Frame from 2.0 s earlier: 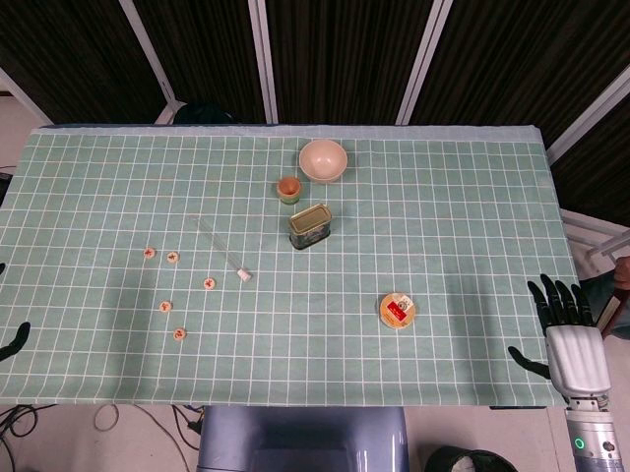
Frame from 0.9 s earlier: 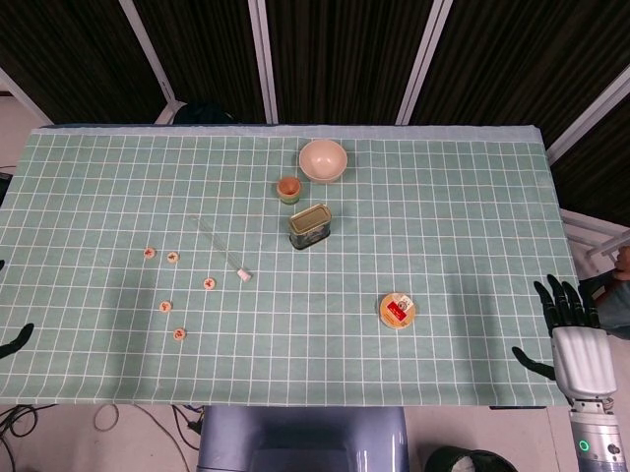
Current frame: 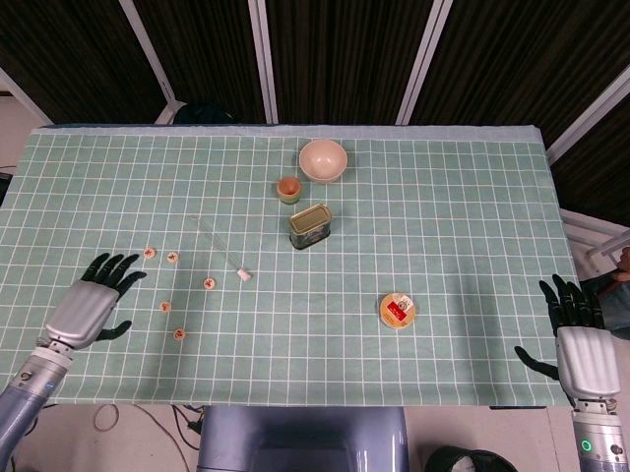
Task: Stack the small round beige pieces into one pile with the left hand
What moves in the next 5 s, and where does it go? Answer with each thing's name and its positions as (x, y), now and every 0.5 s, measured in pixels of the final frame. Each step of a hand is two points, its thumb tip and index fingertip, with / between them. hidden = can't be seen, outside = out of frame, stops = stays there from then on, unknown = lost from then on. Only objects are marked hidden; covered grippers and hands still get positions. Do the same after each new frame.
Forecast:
small round beige piece: (179, 334) (179, 334) (179, 334) (178, 335) (178, 337) (179, 337) (174, 330) (154, 300) (159, 305) stops
left robot hand: (130, 323)/(145, 274) (151, 344)/(167, 306) (163, 348)/(178, 318) (171, 348)/(182, 325) (173, 346)/(182, 329) (175, 345)/(183, 329) (171, 338)/(178, 323) (151, 308)/(156, 291) (156, 312)/(161, 297) (159, 313)/(163, 298) (161, 313)/(167, 298)
human hand: (617, 265)/(613, 277) (622, 274)/(617, 286) (614, 272)/(609, 281) (613, 273)/(608, 284) (615, 270)/(611, 281) (606, 276)/(601, 287) (614, 259)/(611, 269) (625, 264)/(622, 274) (627, 265)/(625, 271) (624, 262)/(625, 267) (618, 269)/(615, 281)

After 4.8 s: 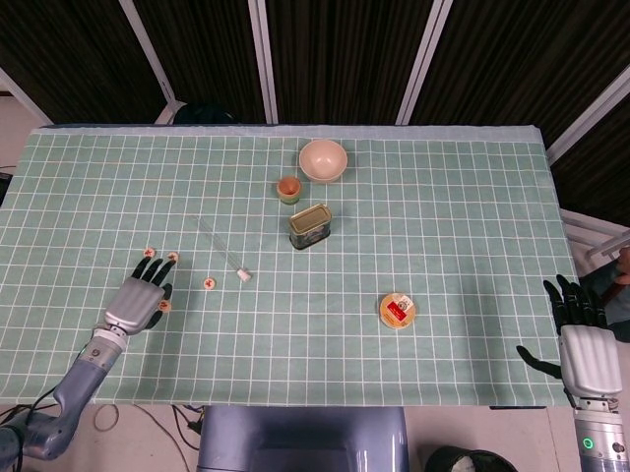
left robot hand: (160, 313)/(166, 298) (161, 313)/(167, 298) (160, 312)/(166, 298) (160, 312)/(166, 298) (160, 312)/(167, 293) (169, 300)/(183, 260) (199, 291)/(210, 260) (205, 291)/(213, 270) (207, 292)/(213, 276) (205, 292)/(211, 277) (197, 293)/(203, 278)
human hand: (618, 269)/(615, 281) outside outside (597, 225)/(583, 228) (582, 181)/(563, 180) (595, 191)/(584, 193) (588, 196)/(575, 197) (586, 192)/(574, 189) (585, 194)/(573, 190) (585, 199)/(572, 195) (583, 200)/(571, 197)

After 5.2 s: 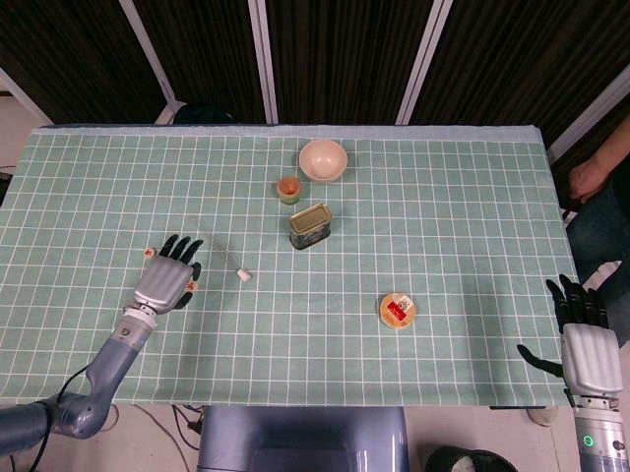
small round beige piece: (191, 286) (161, 301) stops
left robot hand: (190, 294)/(195, 278) (160, 309)/(165, 293) stops

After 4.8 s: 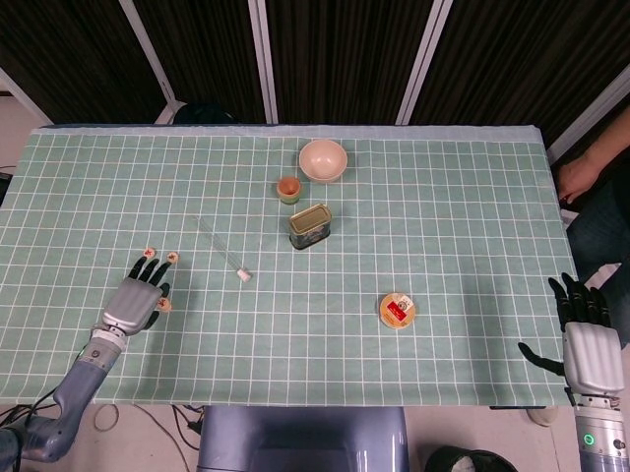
small round beige piece: (172, 257) (172, 257) (172, 257) (172, 257) (172, 257) (172, 257) (172, 257) (172, 258) (171, 260) (170, 261) (161, 263)
left robot hand: (157, 312)/(164, 296) (157, 312)/(164, 296) (153, 307)/(161, 289) (151, 288)/(159, 262) (162, 268)/(168, 238) (168, 266)/(173, 241) (171, 267)/(175, 247) (173, 266)/(175, 252) (171, 267)/(173, 253) (169, 268)/(172, 254) (160, 271)/(163, 256)
human hand: (570, 201)/(558, 198) (576, 201)/(564, 199) (581, 199)/(569, 198) (583, 197)/(571, 195) (586, 199)/(574, 198) outside outside outside outside (618, 255)/(604, 246) (604, 230)/(591, 224)

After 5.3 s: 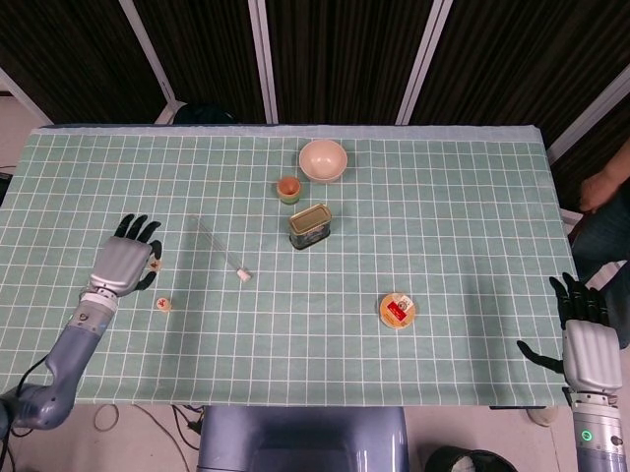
small round beige piece: (155, 265) (143, 291) (153, 297) (159, 299) stops
left robot hand: (154, 273)/(157, 257) (141, 300)/(146, 284) (150, 305)/(156, 290) (154, 307)/(161, 292) (157, 309)/(163, 294) (157, 309)/(164, 294) (154, 307)/(162, 289) (138, 291)/(147, 266) (130, 265)/(135, 239) (140, 261)/(143, 239) (147, 262)/(149, 245)
human hand: (594, 211)/(581, 208) (575, 200)/(562, 199) (585, 204)/(573, 204) (578, 201)/(565, 199) (586, 207)/(572, 207) (589, 207)/(575, 207) stops

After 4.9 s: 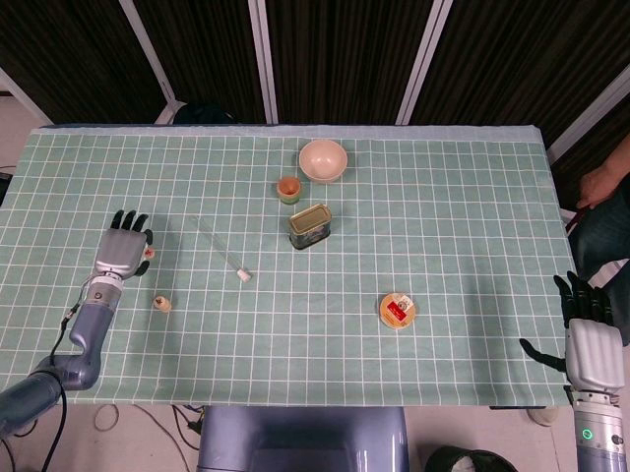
small round beige piece: (150, 253) (149, 254) (150, 256) (151, 257) (142, 272) (146, 294) (160, 300) stops
left robot hand: (148, 263)/(150, 244) (148, 262)/(150, 247) (150, 263)/(153, 249) (151, 264)/(154, 251) (142, 279)/(146, 265) (146, 303)/(152, 288) (160, 309)/(168, 294) (156, 308)/(163, 293) (156, 308)/(164, 293) (156, 306)/(172, 274) (94, 306)/(96, 249)
human hand: (592, 206)/(577, 206) (593, 207)/(578, 207) (593, 208)/(578, 207) (593, 208)/(578, 207) (593, 208)/(578, 207) (593, 207)/(578, 207) (593, 207)/(578, 206) (593, 208)/(578, 208) (593, 208)/(578, 208) (602, 221)/(589, 222) (625, 270)/(615, 258)

